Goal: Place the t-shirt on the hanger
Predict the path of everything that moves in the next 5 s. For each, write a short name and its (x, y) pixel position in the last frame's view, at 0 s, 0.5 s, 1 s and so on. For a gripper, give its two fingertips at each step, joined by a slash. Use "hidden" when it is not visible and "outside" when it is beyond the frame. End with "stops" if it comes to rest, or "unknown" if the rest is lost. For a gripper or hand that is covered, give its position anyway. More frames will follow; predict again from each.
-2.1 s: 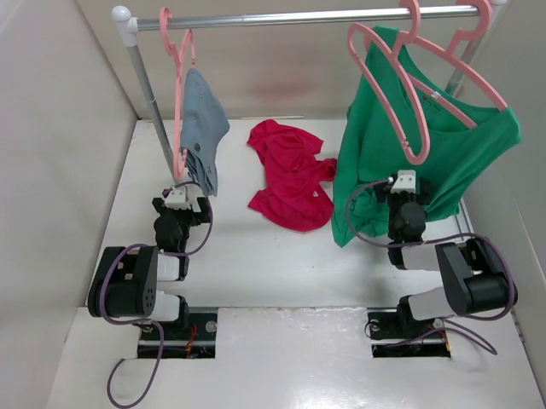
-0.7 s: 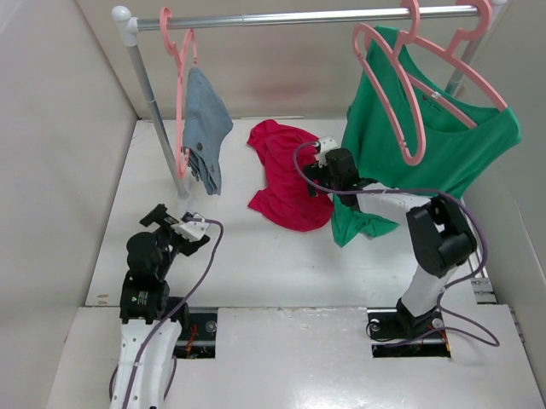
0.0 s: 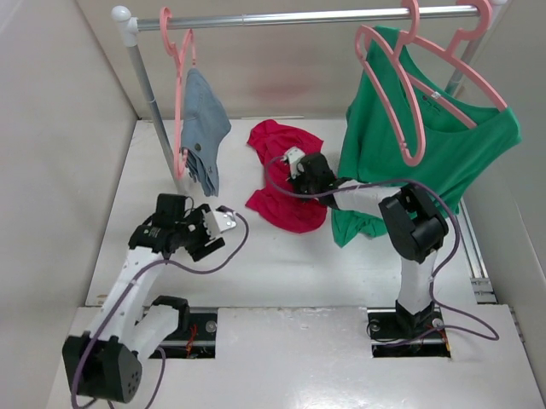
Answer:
red t-shirt: (288, 177) (280, 188) stops
pink plastic hanger: (396, 85) (394, 84) (394, 84) (393, 84) (393, 84) (390, 83) (377, 80) (365, 76) (338, 116) (340, 154) (346, 179)
robot's left gripper: (206, 228)/(213, 247) (248, 208)/(257, 232) (277, 205)/(286, 220) (269, 206)/(281, 221) (265, 207)/(278, 224) (263, 208)/(276, 225) (263, 206)/(276, 223) (263, 206)/(276, 222) (276, 197)/(285, 209) (289, 200)/(295, 210) (274, 214)/(284, 233)
robot's right gripper: (295, 192)/(295, 192) (289, 221)/(299, 200) (305, 191)/(323, 171) (303, 141)/(325, 117) (329, 102)/(358, 77) (402, 60)/(443, 47) (389, 71)/(401, 66) (387, 70)/(388, 69) (343, 117)/(344, 117) (358, 151)/(358, 150) (355, 174)/(355, 174)

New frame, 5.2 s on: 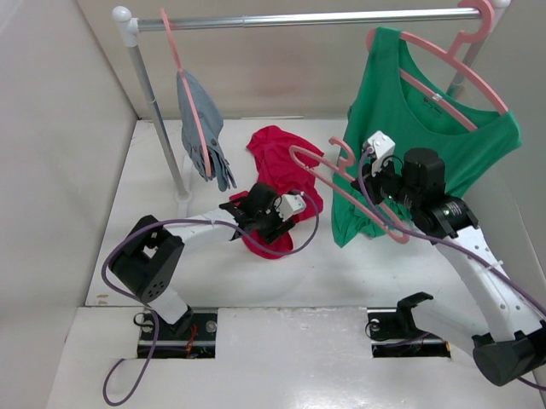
red t-shirt: (279, 189) (279, 189) (279, 189) (279, 189) (278, 188) (277, 187) (276, 186) (276, 184) (289, 177) (292, 176) (293, 182)
pink plastic hanger: (349, 189) (344, 206) (336, 230) (330, 242) (332, 238) (329, 224) (325, 205) (325, 192) (335, 176) (337, 174) (328, 189)
robot's left gripper: (271, 220)/(279, 234) (272, 223)/(273, 225) (263, 213)/(264, 214) (263, 213)/(264, 214) (262, 211)/(263, 212) (263, 211)/(263, 212) (271, 199)/(272, 200) (281, 186)/(282, 187) (286, 189)/(287, 191) (290, 219)/(290, 221) (272, 183)/(284, 218)
robot's right gripper: (352, 181)/(352, 181) (350, 195)/(350, 195) (342, 222)/(342, 222) (331, 235)/(332, 235) (332, 230)/(333, 230) (331, 229)/(331, 229) (321, 212)/(322, 212) (336, 186)/(336, 186) (340, 169)/(340, 169) (341, 160)/(341, 160) (328, 184)/(328, 183)

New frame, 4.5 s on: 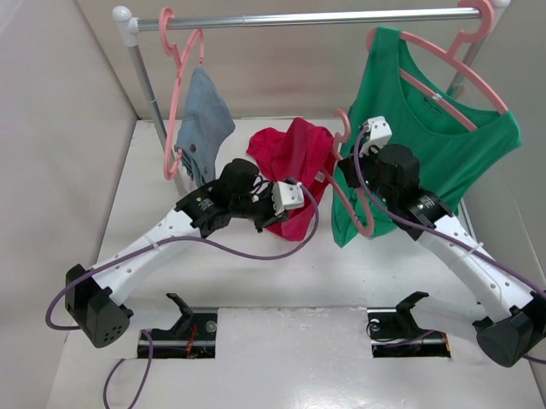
red t-shirt: (292, 176) (293, 182) (293, 186) (293, 187) (293, 187) (295, 176) (294, 178) (293, 181) (292, 182) (291, 184) (289, 187)
pink plastic hanger: (338, 174) (328, 189) (329, 191) (329, 191) (334, 189) (347, 175) (343, 177) (340, 180) (337, 181) (333, 182) (328, 183)
robot's left gripper: (289, 218)/(289, 219) (274, 187)/(284, 223) (257, 166)/(277, 188) (276, 165)/(293, 181) (283, 169)/(284, 170) (268, 159)/(269, 160) (276, 181)/(283, 208) (281, 138)/(289, 174) (291, 146)/(292, 164) (288, 154)/(289, 164) (288, 134)/(289, 162)
robot's right gripper: (342, 160)/(342, 160) (328, 181)/(328, 180) (332, 186)/(332, 185) (330, 187)/(331, 186) (336, 184)/(336, 184) (359, 170)/(359, 170) (355, 167)/(355, 167) (343, 177)/(344, 176) (338, 180)/(338, 179) (333, 182)/(334, 182) (332, 185)/(332, 184)

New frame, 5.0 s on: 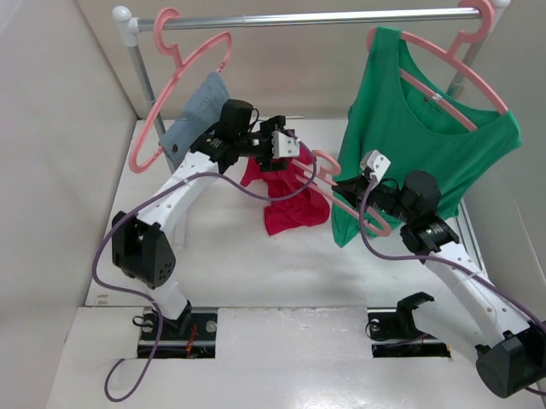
red t-shirt: (289, 187) (283, 185) (278, 183) (276, 186) (271, 187) (273, 186) (274, 186) (278, 187) (284, 184) stops
pink plastic hanger: (328, 183) (322, 180) (317, 177) (306, 166) (291, 149) (289, 148) (289, 148) (292, 163) (295, 168) (295, 173) (294, 177)
robot's left gripper: (288, 135)/(289, 161) (284, 163)/(284, 166) (293, 168)/(292, 172) (288, 167)/(288, 170) (275, 159)/(276, 161) (275, 161)/(277, 163) (275, 161)/(277, 163) (270, 174)/(272, 176) (264, 176)/(265, 178) (262, 181)/(262, 184) (270, 181)/(270, 184)
robot's right gripper: (332, 185)/(332, 184) (333, 182)/(333, 181) (320, 174)/(320, 173) (318, 173)/(333, 154) (323, 163)/(336, 153) (295, 182)/(305, 178) (298, 185)/(305, 183) (339, 185)/(339, 185) (359, 177)/(359, 177) (345, 162)/(345, 162) (330, 166)/(344, 147)

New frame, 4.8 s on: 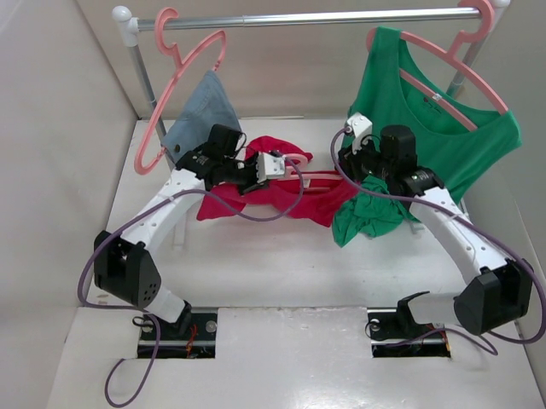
red t-shirt: (280, 183) (286, 188) (288, 191) (307, 198) (336, 192) (364, 162) (385, 129) (387, 114) (388, 117) stops
pink plastic hanger: (294, 177) (294, 178) (295, 179) (316, 181) (343, 166) (378, 117) (413, 68) (425, 49) (421, 57) (419, 60) (418, 60)
robot's left gripper: (269, 183)/(269, 186) (273, 186)/(273, 189) (272, 183)/(272, 186) (275, 168)/(275, 172) (260, 137)/(269, 168) (269, 143)/(278, 174) (267, 151)/(277, 183) (266, 153)/(275, 185) (265, 154)/(275, 186) (264, 160)/(274, 191) (247, 184)/(263, 210)
robot's right gripper: (335, 167)/(344, 157) (305, 184)/(312, 162) (306, 183)/(306, 183) (338, 182)/(339, 180) (356, 179)/(356, 177) (389, 112)/(390, 111) (423, 87)/(425, 86) (429, 71)/(430, 71) (416, 81)/(435, 76) (425, 90)/(474, 66) (341, 194)/(364, 175)

